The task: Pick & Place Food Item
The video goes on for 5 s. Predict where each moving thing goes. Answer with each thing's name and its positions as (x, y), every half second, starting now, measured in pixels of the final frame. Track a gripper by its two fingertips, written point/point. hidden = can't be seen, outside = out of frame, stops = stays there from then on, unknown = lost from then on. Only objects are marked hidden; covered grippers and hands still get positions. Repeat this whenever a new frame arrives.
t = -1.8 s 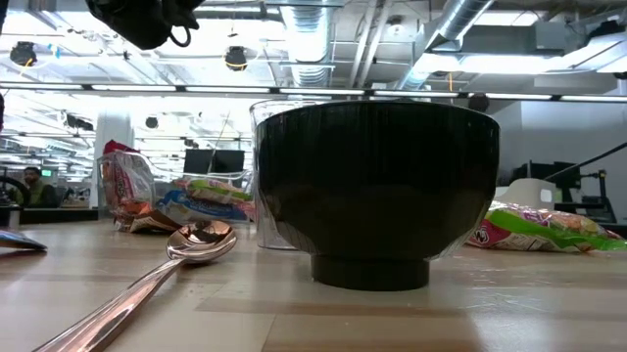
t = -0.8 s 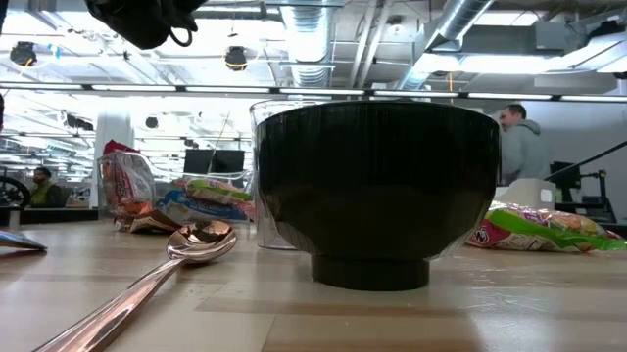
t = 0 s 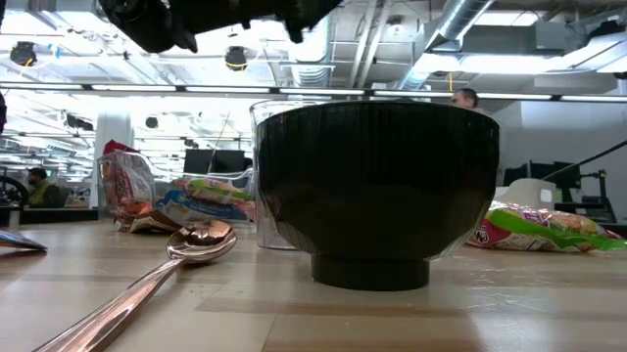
clear snack wrapper: hidden hidden (355, 5) (373, 80) hidden hidden hidden hidden hidden hidden hidden
robot's right gripper: outside outside outside (373, 78)/(363, 88) (366, 157)/(356, 157) (357, 180)/(349, 181) (357, 181)/(349, 182) (356, 181)/(347, 182) (357, 181)/(347, 182) (366, 178)/(353, 178) (369, 150)/(361, 150)

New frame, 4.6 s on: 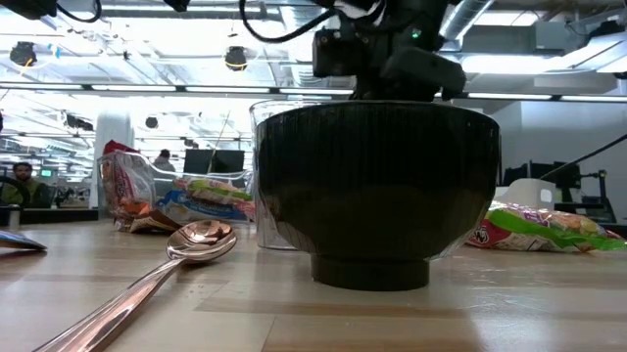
robot's left gripper: outside outside outside outside outside outside outside (233, 1)/outside (194, 120)/(157, 135) (187, 182)/(160, 218) (185, 203)/(166, 227)
robot's right gripper: (371, 176)/(358, 173) (372, 149)/(367, 150) (375, 172)/(375, 172) (373, 193)/(373, 193) (359, 192)/(359, 192) (353, 191)/(353, 191) (354, 156)/(354, 156) (403, 19)/(402, 20) (487, 2)/(467, 17) (480, 1)/(463, 15) (482, 1)/(464, 15)

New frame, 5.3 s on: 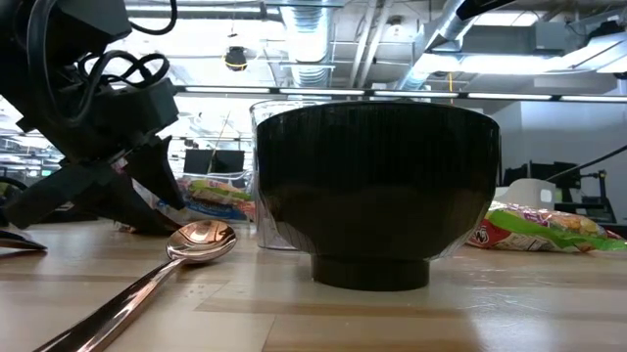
brown snack packet: (149, 220) (149, 220) (149, 220) (149, 220) (153, 187) (185, 122) (241, 22) (279, 2) (297, 7) (324, 22) (351, 38)
robot's left gripper: (183, 205)/(167, 227) (180, 210)/(167, 225) (175, 216)/(172, 219) (171, 221)/(171, 221) (182, 152)/(182, 152) (195, 59)/(195, 59) outside outside outside outside outside
robot's right gripper: (482, 2)/(464, 15) (482, 1)/(464, 15) (482, 1)/(464, 15) (482, 1)/(464, 15) (481, 2)/(463, 15) outside/(426, 3) outside outside outside outside outside

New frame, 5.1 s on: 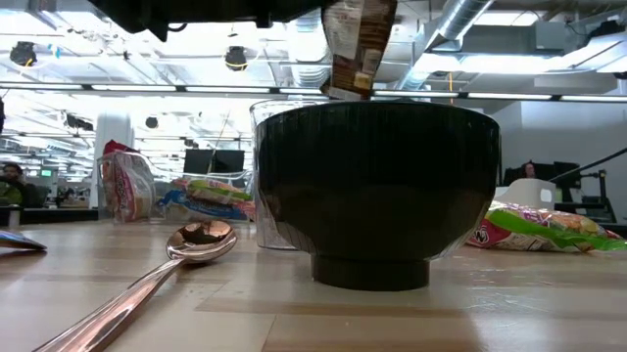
brown snack packet: (357, 41) (357, 39) (357, 38) (357, 37) (361, 42) (370, 60) (372, 101) hidden hidden hidden hidden
robot's left gripper: outside outside outside outside outside (264, 19)/(255, 11) (257, 29)/(249, 23) stops
robot's right gripper: outside outside outside outside (370, 0)/(370, 0) (382, 7)/(382, 7) (374, 70)/(374, 70) (386, 110)/(386, 110) (388, 141)/(388, 141) (382, 136)/(382, 136) (381, 138)/(381, 138)

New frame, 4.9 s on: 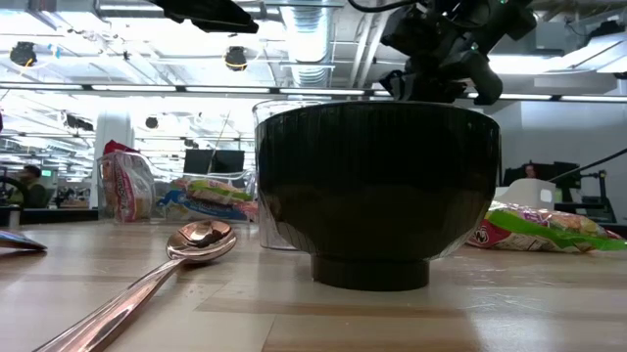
robot's left gripper: (257, 29)/(250, 22) (257, 29)/(250, 22) (257, 29)/(250, 22) (257, 29)/(250, 22) (257, 29)/(250, 22) (258, 27)/(251, 20) (266, 6)/(260, 2) outside outside stops
robot's right gripper: (381, 137)/(381, 137) (380, 139)/(380, 139) (381, 141)/(376, 139) (378, 128)/(373, 127) (419, 65)/(415, 69) (471, 94)/(469, 98) (523, 159)/(529, 156) (569, 155)/(581, 152) (610, 166)/outside (612, 190)/outside outside

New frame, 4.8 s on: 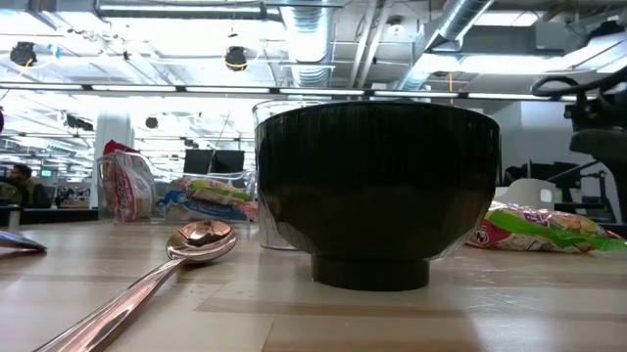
copper spoon: hidden hidden hidden hidden (571, 170) (526, 83) (500, 50) (485, 51) (481, 68) (482, 86) (486, 105)
robot's left gripper: outside outside outside outside outside (270, 7)/outside outside outside outside outside outside
robot's right gripper: outside outside outside outside (557, 162)/(557, 162) (498, 70)/(498, 70) (478, 31)/(478, 31) (468, 37)/(468, 37) (461, 56)/(461, 56) (469, 79)/(469, 78) (473, 97)/(474, 97)

